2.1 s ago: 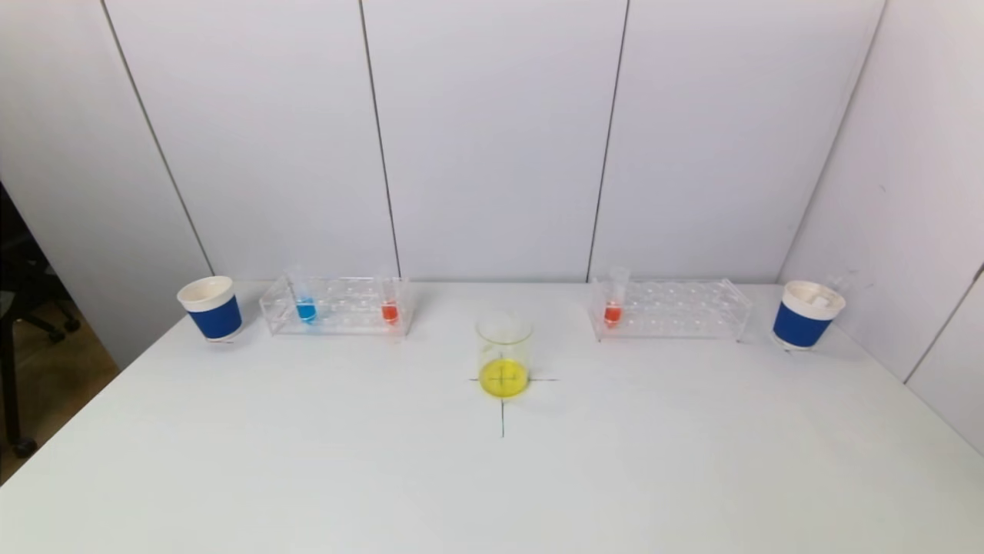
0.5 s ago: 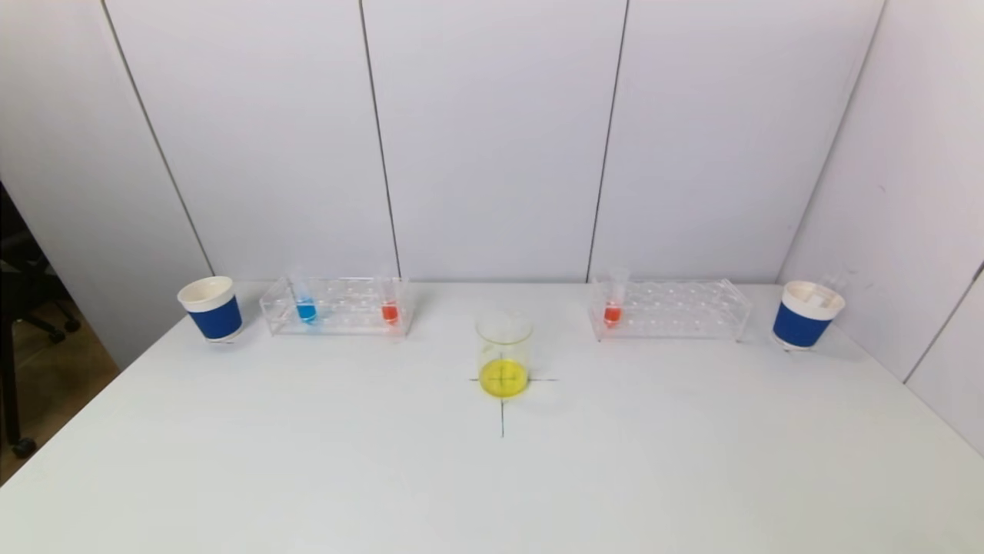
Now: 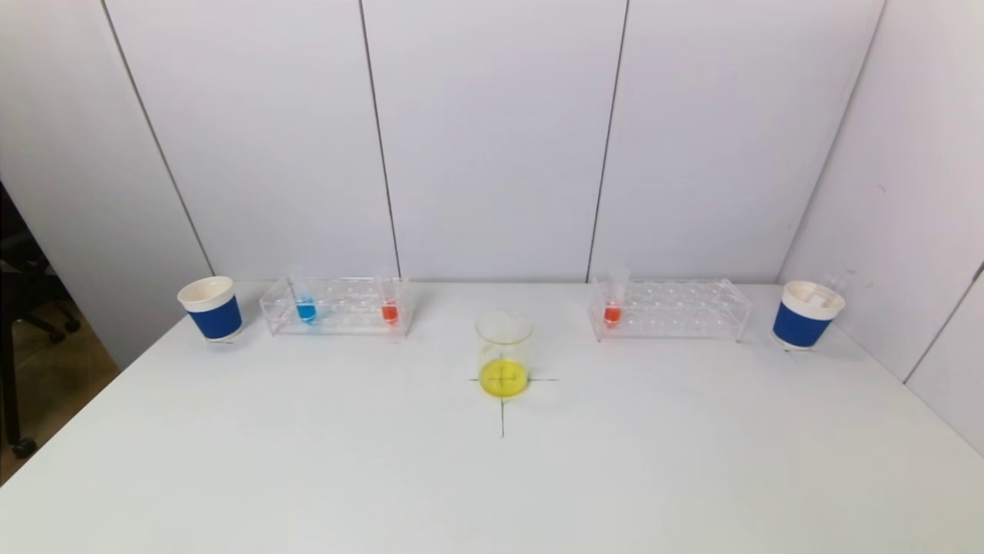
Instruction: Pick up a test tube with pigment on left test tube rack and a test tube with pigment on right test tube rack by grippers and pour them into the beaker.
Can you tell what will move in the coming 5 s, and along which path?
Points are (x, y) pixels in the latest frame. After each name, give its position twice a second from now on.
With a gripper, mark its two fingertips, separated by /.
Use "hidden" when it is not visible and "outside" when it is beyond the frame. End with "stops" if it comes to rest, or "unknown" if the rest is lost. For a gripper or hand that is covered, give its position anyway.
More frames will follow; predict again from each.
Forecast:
robot's left gripper: outside outside outside outside outside outside/(113, 238) (165, 239)/(268, 243) (266, 256)/(349, 255) (316, 274)/(389, 274) (341, 286)/(408, 287) (349, 287)/(414, 285)

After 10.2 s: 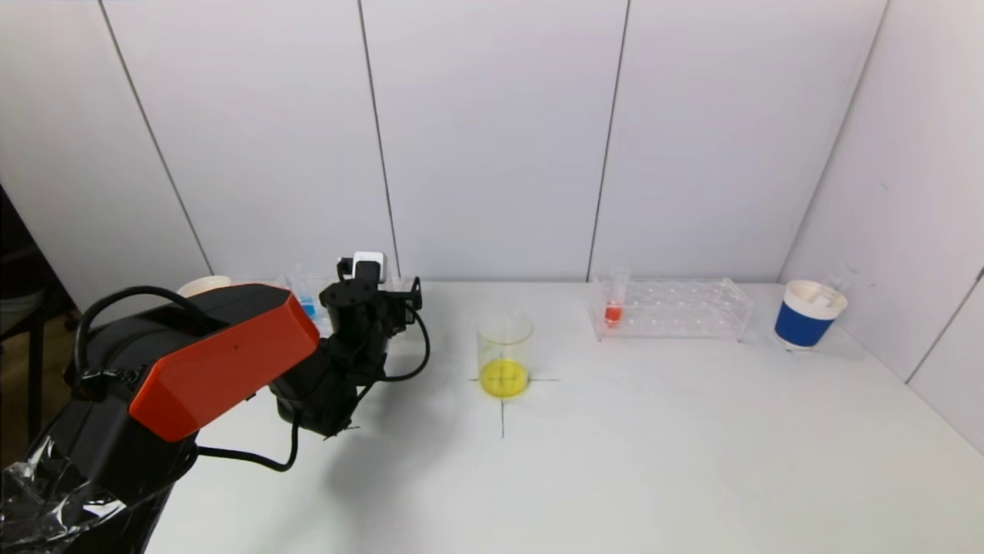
clear test tube with red pigment: (389, 299) (389, 299) (389, 299) (387, 289) (385, 280) (382, 268) (375, 241) (377, 213) (412, 200) (446, 196) (474, 217)
robot's left gripper: (359, 274)/(412, 274) (378, 274)/(393, 274) (379, 274)/(392, 273) (378, 271)/(392, 271) (374, 259)/(388, 259) (370, 242)/(384, 242) (362, 216)/(377, 215) (361, 179)/(377, 179) (401, 157)/(417, 159) (443, 161)/(459, 166) (483, 178)/(495, 188)

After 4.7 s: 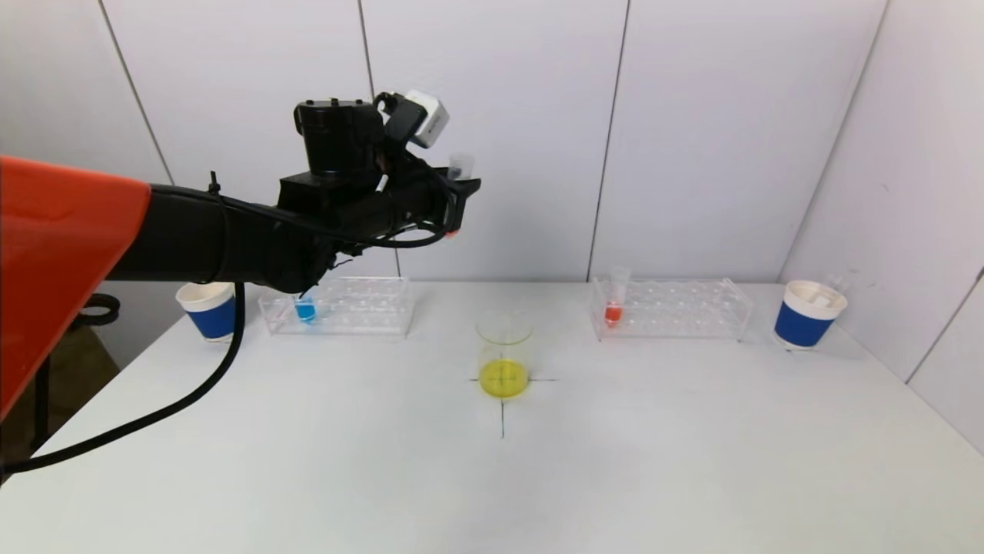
clear test tube with red pigment: (457, 197) (481, 226) (484, 245) (483, 252) (482, 259) (481, 264) (481, 266) stops
robot's left gripper: (457, 162)/(472, 168) (492, 194)/(503, 206) (500, 217)/(506, 232) (497, 242)/(500, 259) (494, 244)/(496, 262) (496, 247)/(498, 265) stops

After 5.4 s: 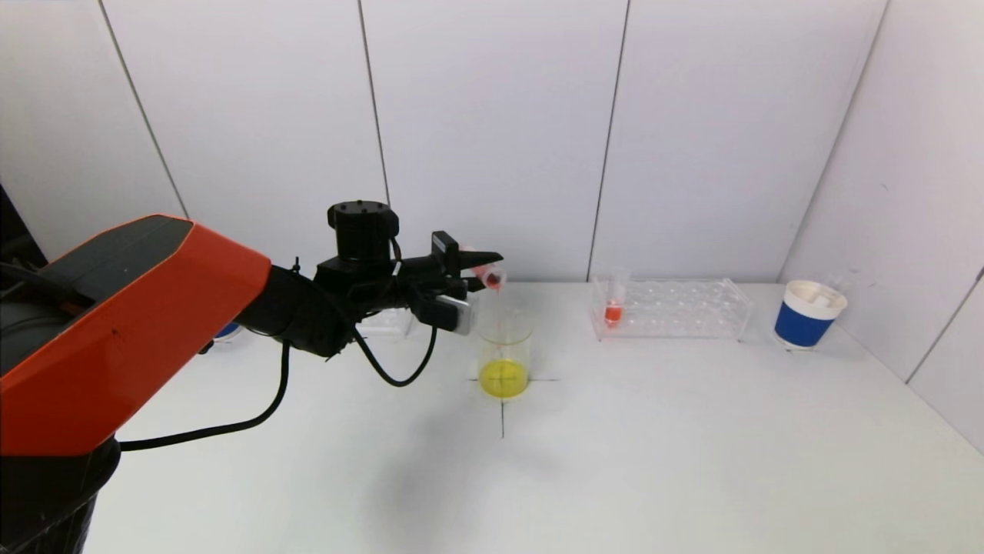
clear test tube with red pigment: (486, 271) (486, 266) (486, 261) (486, 257) (486, 251) (486, 245) (477, 225) (465, 198) (452, 171) (396, 120) (322, 105)
robot's left gripper: (499, 252)/(498, 267) (502, 246)/(500, 260) (501, 245)/(500, 259) (503, 240)/(500, 254) (504, 233)/(501, 246) (504, 229)/(501, 242) (502, 235)/(500, 249) (498, 209)/(499, 225) (466, 142)/(475, 159) (401, 85)/(417, 96) (299, 42)/(319, 48)

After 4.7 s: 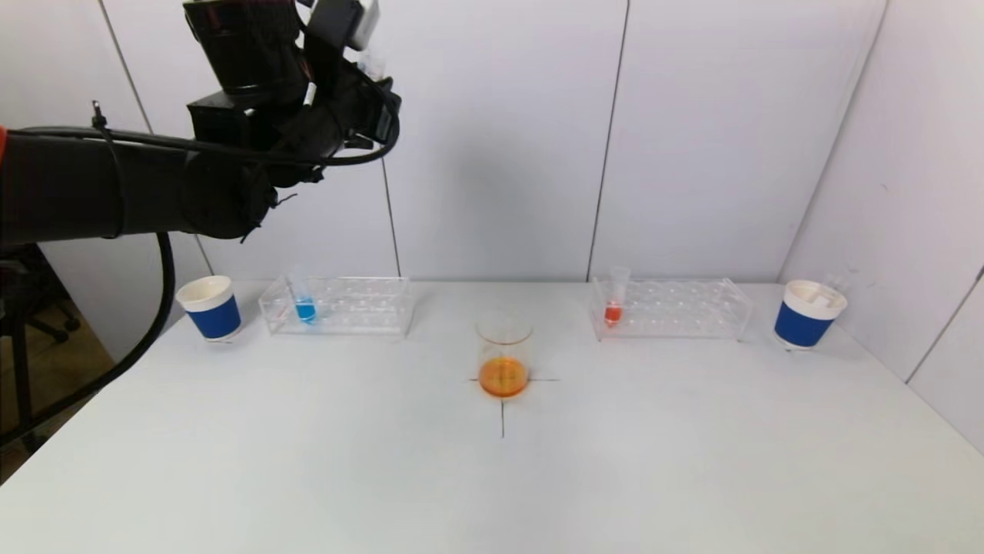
clear test tube with red pigment: (366, 94) (284, 114) (205, 139) (170, 178) (166, 199) (183, 228) (191, 249) (198, 264) (201, 278) (202, 283) (203, 286)
robot's left gripper: (357, 58)/(376, 66) (261, 52)/(281, 56) (191, 103)/(211, 104) (152, 148)/(171, 149) (149, 169)/(167, 168) (165, 197)/(183, 196) (176, 222)/(192, 221) (181, 230)/(197, 229) (186, 244)/(201, 242) (188, 249)/(203, 248) (189, 251)/(204, 250)

